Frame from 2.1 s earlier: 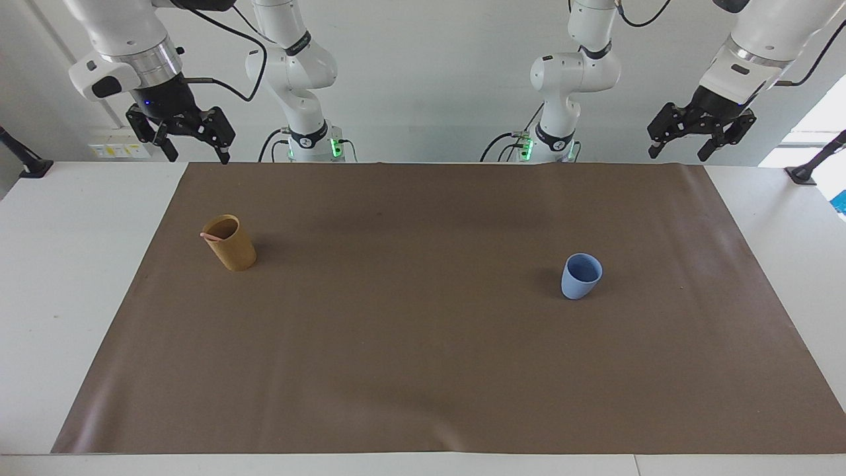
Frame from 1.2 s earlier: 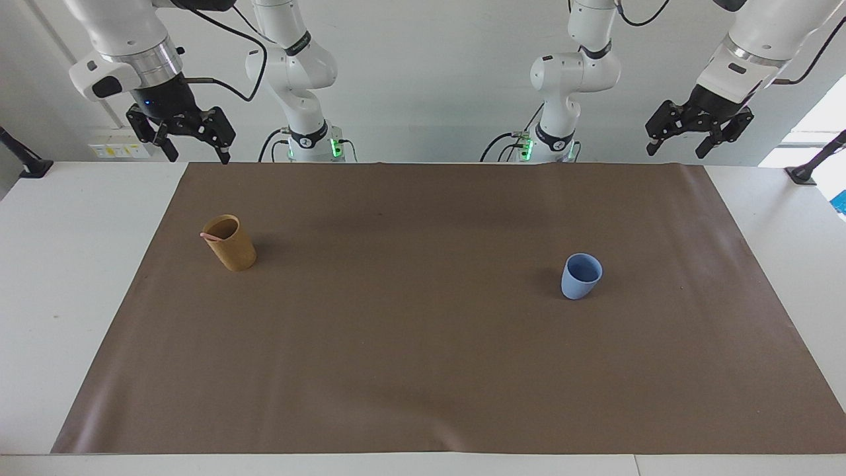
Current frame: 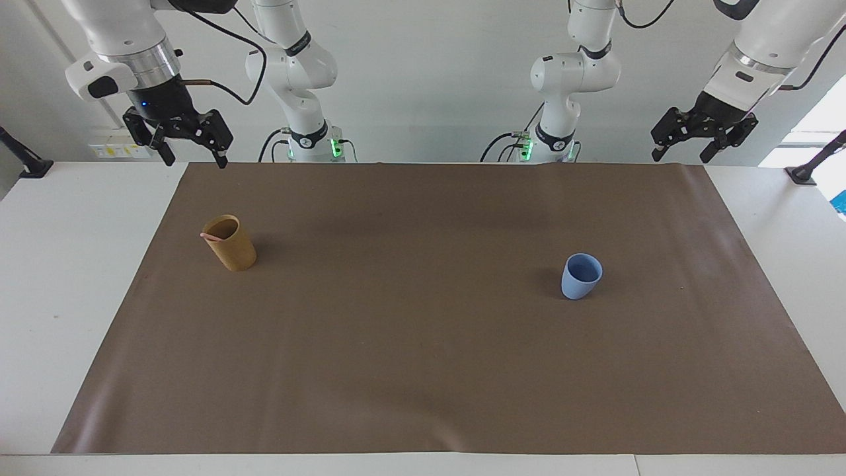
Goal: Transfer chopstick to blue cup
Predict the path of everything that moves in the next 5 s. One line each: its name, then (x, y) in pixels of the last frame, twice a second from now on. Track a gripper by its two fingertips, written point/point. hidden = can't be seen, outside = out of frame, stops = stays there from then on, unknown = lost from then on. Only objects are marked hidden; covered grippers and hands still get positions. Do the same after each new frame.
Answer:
blue cup: (580, 276) (580, 276) (580, 276) (580, 276) (581, 276) (581, 275) (584, 276) (524, 262) (446, 252) (421, 256) (422, 260)
robot's left gripper: (660, 158)/(705, 159) (649, 194)/(693, 194) (619, 248)/(659, 248) (588, 263)/(626, 263) (583, 272)/(619, 272) (594, 277)/(602, 277) (600, 278)/(601, 278) (539, 261)/(541, 261) (458, 251)/(459, 251) (434, 253)/(436, 253) (436, 258)/(438, 258)
robot's right gripper: (173, 162)/(222, 165) (167, 184)/(216, 187) (166, 186)/(214, 189) (171, 186)/(220, 189) stops

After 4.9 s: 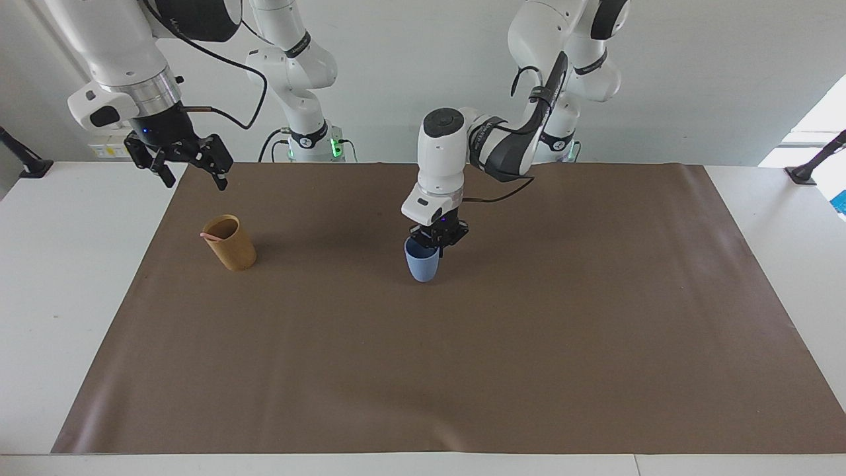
pink chopstick: (221, 243) (221, 243) (221, 243) (221, 243) (221, 243) (221, 238) (219, 208) (249, 184) (330, 198) (401, 220) (420, 235)
robot's left gripper: (436, 257)/(438, 257) (430, 261)/(432, 261) (425, 266)/(448, 262) (462, 255)/(501, 247) (548, 241)/(590, 235) (616, 224)/(659, 224) (639, 191)/(685, 193) (646, 150)/(695, 152) (650, 144)/(698, 146) (649, 147)/(697, 150) (647, 151)/(695, 154)
robot's right gripper: (173, 184)/(222, 187) (173, 185)/(222, 187) (164, 192)/(212, 196) (175, 226)/(219, 230) (182, 239)/(211, 240) (201, 238)/(204, 238) (187, 193)/(191, 193) (229, 165)/(233, 165) (331, 167)/(335, 166) (390, 198)/(394, 197) (415, 218)/(419, 217)

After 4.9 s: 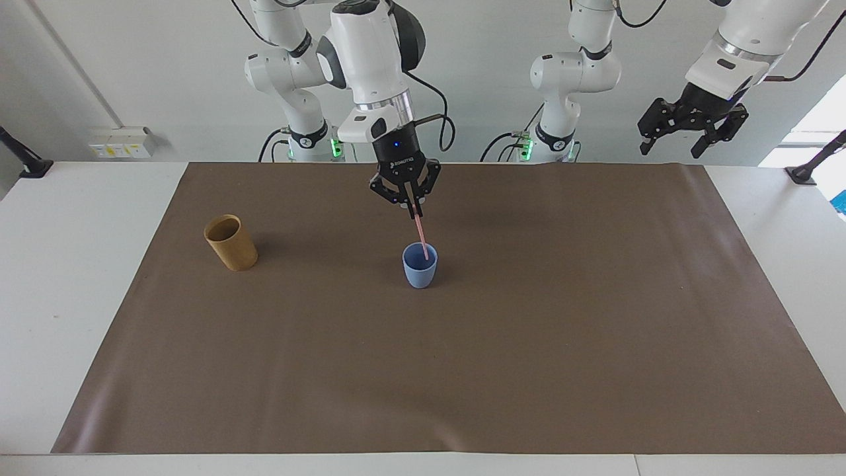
pink chopstick: (420, 234) (415, 243) (415, 251) (416, 250) (416, 262) (421, 270) stops
robot's right gripper: (415, 216)/(419, 215) (410, 226)/(414, 225) (409, 235)/(414, 234) (410, 234)/(415, 233) (399, 233)/(431, 225) (360, 225)/(405, 219) (269, 190)/(315, 193) (237, 168)/(285, 172) (235, 174)/(283, 176) (230, 173)/(279, 176) (221, 164)/(269, 168)

